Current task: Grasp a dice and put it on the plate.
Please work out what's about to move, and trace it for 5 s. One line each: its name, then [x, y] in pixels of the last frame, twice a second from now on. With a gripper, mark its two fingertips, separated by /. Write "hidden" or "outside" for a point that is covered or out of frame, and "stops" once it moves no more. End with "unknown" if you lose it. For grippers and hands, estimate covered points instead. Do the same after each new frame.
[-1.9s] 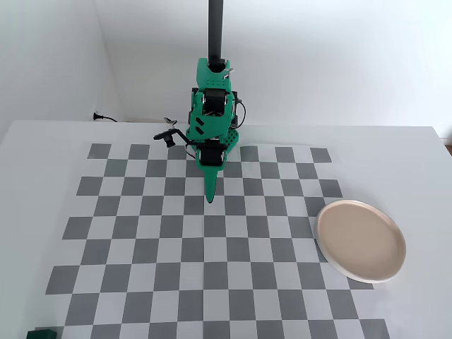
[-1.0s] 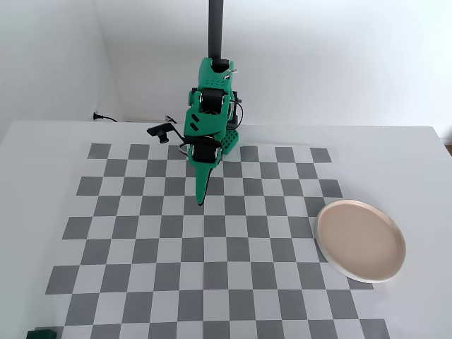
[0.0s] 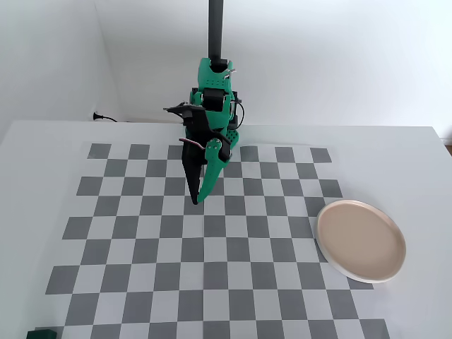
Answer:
gripper: [196, 205]/[196, 205] [195, 206]/[199, 207] [197, 212]/[212, 214] [185, 227]/[201, 229] [113, 242]/[129, 249] [58, 248]/[75, 261] [54, 276]/[77, 294] [40, 305]/[62, 325] [35, 321]/outside [21, 319]/outside [31, 325]/outside

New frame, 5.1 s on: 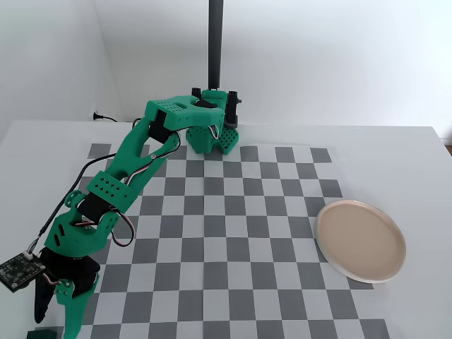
dark green cube: [42, 337] [42, 337] [42, 337] [40, 338] [40, 338] [40, 338] [36, 338] [32, 338] [30, 338] [30, 338] [45, 338]
gripper: [35, 327]/outside [31, 335]/outside [30, 336]/outside [31, 332]/outside [30, 332]/outside outside outside outside outside outside outside

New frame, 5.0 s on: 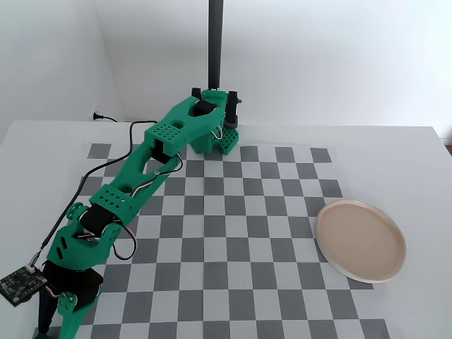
dark green cube: [45, 338] hidden [142, 338] [180, 336] [197, 334] [199, 335] [201, 338] [233, 337] [278, 325] [309, 297] [339, 269]
gripper: outside outside outside [181, 328]/[197, 334] [189, 326]/[206, 332] [191, 326]/[208, 332] [189, 336]/outside outside [274, 326]/[294, 327] [315, 297]/[333, 294] [334, 263]/[348, 258]

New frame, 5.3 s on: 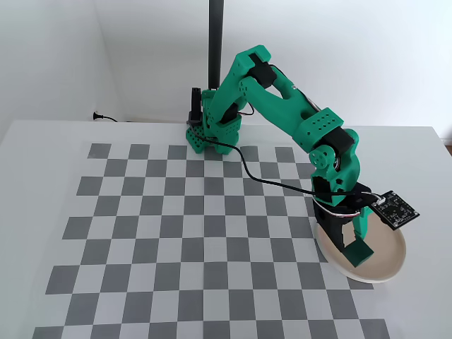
dark green cube: [357, 252] [362, 251] [366, 250] [371, 249] stops
gripper: [346, 251]/[359, 244] [363, 244]/[373, 236] [359, 250]/[369, 242] [355, 249]/[369, 238] [358, 238]/[373, 227] [354, 222]/[370, 213] [314, 197]/[324, 194] [256, 189]/[256, 189] [217, 192]/[217, 192] [202, 205]/[202, 205] [197, 205]/[197, 205]

